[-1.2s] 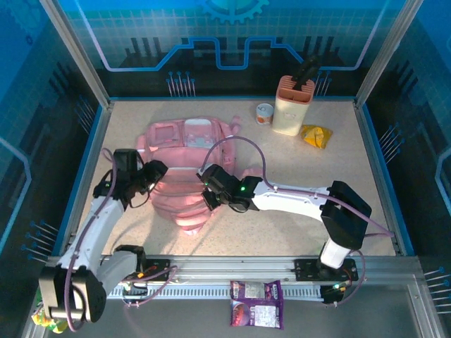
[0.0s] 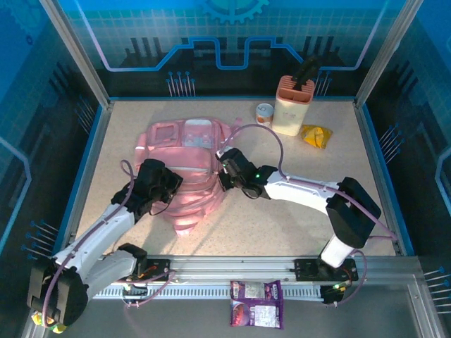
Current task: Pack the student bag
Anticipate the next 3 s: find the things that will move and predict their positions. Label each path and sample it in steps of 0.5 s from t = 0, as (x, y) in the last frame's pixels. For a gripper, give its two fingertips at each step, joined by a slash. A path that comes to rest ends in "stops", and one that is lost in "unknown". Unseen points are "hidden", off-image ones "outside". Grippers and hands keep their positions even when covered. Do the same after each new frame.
pink backpack: (184, 170) (183, 170) (183, 170) (183, 170) (183, 170) (188, 165) (197, 156)
robot's left gripper: (179, 180)/(180, 180) (179, 181)/(179, 181) (178, 180)/(178, 180) (175, 181)/(177, 179) (131, 177)/(152, 162) (137, 162)/(161, 157) (140, 153)/(164, 149)
robot's right gripper: (224, 173)/(225, 173) (217, 169)/(221, 166) (210, 183)/(219, 174) (217, 169)/(231, 159) (291, 157)/(317, 157) (295, 167)/(319, 165) (291, 160)/(314, 156)

